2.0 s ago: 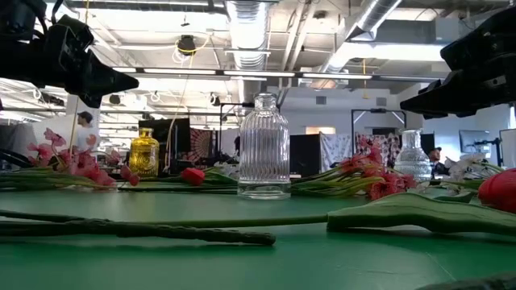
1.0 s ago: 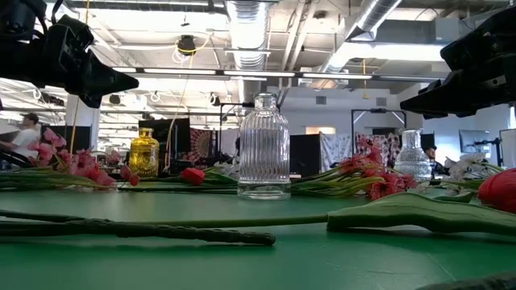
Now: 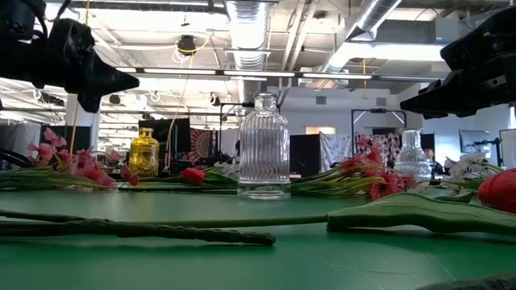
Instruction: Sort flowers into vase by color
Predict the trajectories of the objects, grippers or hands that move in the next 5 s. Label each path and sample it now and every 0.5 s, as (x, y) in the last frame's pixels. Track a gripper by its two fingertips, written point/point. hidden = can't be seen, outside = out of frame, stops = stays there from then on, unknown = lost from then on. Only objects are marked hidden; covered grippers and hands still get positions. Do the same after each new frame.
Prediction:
robot's left gripper: (139, 82)/(139, 82) (141, 77)/(141, 77) (141, 78)/(141, 78) (144, 46)/(144, 36) (182, 22)/(185, 9) (213, 54)/(219, 48) (203, 114)/(207, 118) (190, 154)/(188, 158) (183, 166)/(179, 170) (179, 179)/(174, 183) (177, 183)/(176, 184)
robot's right gripper: (402, 110)/(399, 112) (401, 109)/(398, 110) (394, 90)/(392, 94) (371, 61)/(371, 65) (341, 11)/(341, 15) (358, 24)/(356, 28) (364, 26)/(359, 38) (359, 34)/(354, 50) stops

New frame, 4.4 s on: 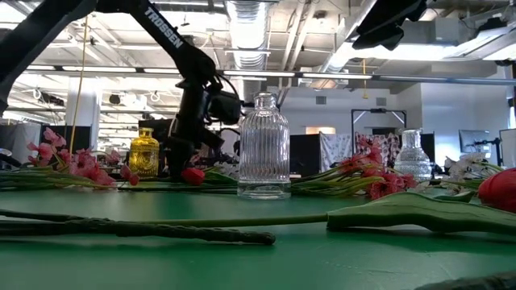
white flower sprig: (213, 173) (213, 173) (213, 146) (221, 64) (186, 45) (171, 52) (166, 61) (165, 70) (164, 79) (162, 86) (157, 97)
robot's left gripper: (178, 178)/(174, 182) (177, 183)/(175, 184) (193, 161)/(193, 161) (221, 71)/(221, 70) (182, 51)/(183, 51) (167, 76)/(168, 75) (161, 72)/(162, 72) (160, 78)/(161, 78) (159, 95)/(160, 95) (158, 100)/(159, 100) (147, 112)/(153, 110)

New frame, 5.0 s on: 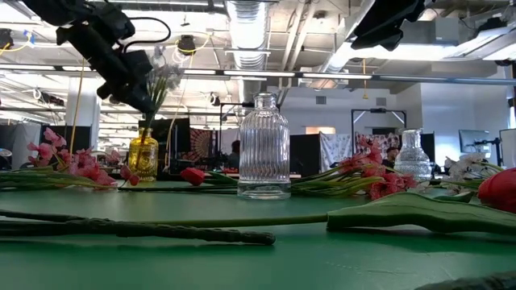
white flower sprig: (479, 172) (479, 172) (479, 172) (479, 172) (479, 172) (479, 172) (479, 172) (479, 172) (479, 172) (479, 172) (448, 163)
robot's left gripper: (147, 112)/(153, 110) (129, 103)/(136, 98) (127, 83)/(128, 66) (135, 49)/(125, 20) outside outside (239, 2)/outside (243, 10)/outside stops
robot's right gripper: (356, 36)/(353, 49) (353, 40)/(351, 52) (353, 39)/(351, 52) (347, 31)/(344, 45) (346, 31)/(345, 45) (352, 25)/(351, 43) (405, 37)/(403, 57) (442, 103)/(461, 113) (510, 151)/outside outside outside

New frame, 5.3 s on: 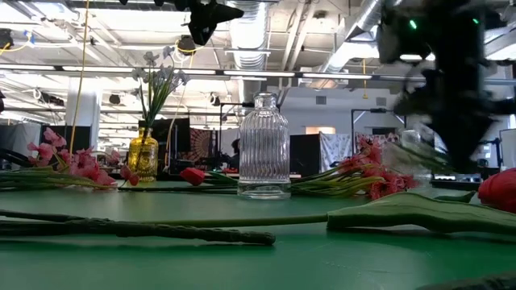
white flower sprig: (429, 158) (361, 52) (313, 19) (280, 13) (264, 19) (264, 20) (264, 22) (250, 23) (216, 21) (205, 50) (195, 68)
robot's left gripper: (242, 12)/outside (244, 19)/outside (270, 5)/outside (275, 17)/outside (276, 15)/outside (276, 9)/(277, 3) (276, 8)/(277, 6) (264, 9)/(265, 7) (224, 12)/(225, 11) (197, 72)/(198, 72) (185, 91)/(185, 91)
robot's right gripper: (450, 166)/(454, 165) (361, 63)/(364, 64) outside outside outside outside outside/(269, 2) outside outside outside outside/(298, 2)

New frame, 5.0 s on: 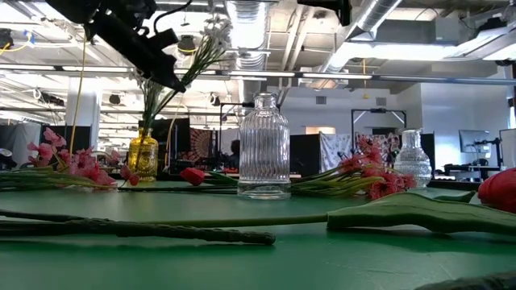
white flower sprig: (195, 68) (194, 66) (179, 60) (165, 56) (168, 58) (167, 63) (168, 69) (171, 78) (169, 83) (166, 88) (164, 93)
robot's left gripper: (185, 91)/(185, 91) (185, 91)/(185, 91) (178, 70)/(178, 70) (161, 77)/(161, 77) (167, 71)/(167, 71) (166, 78)/(166, 78) (164, 84)/(164, 84) (167, 97)/(167, 97) (163, 108)/(163, 108) (158, 110)/(158, 110) (156, 116)/(156, 116)
robot's right gripper: outside/(298, 2) outside/(298, 3) outside/(300, 7) outside/(300, 7) outside/(299, 7) outside/(300, 8) outside/(301, 12) stops

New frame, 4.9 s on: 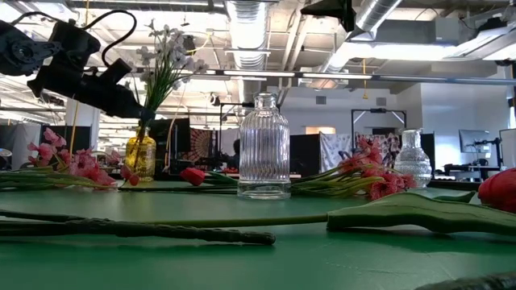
robot's left gripper: (156, 116)/(156, 116) (154, 115)/(156, 115) (154, 114)/(158, 114) (154, 101)/(158, 100) (156, 92)/(159, 90) (164, 88)/(165, 85) (170, 79)/(170, 76) (173, 55)/(173, 52) outside (205, 39)/(208, 38) (181, 62)/(182, 62)

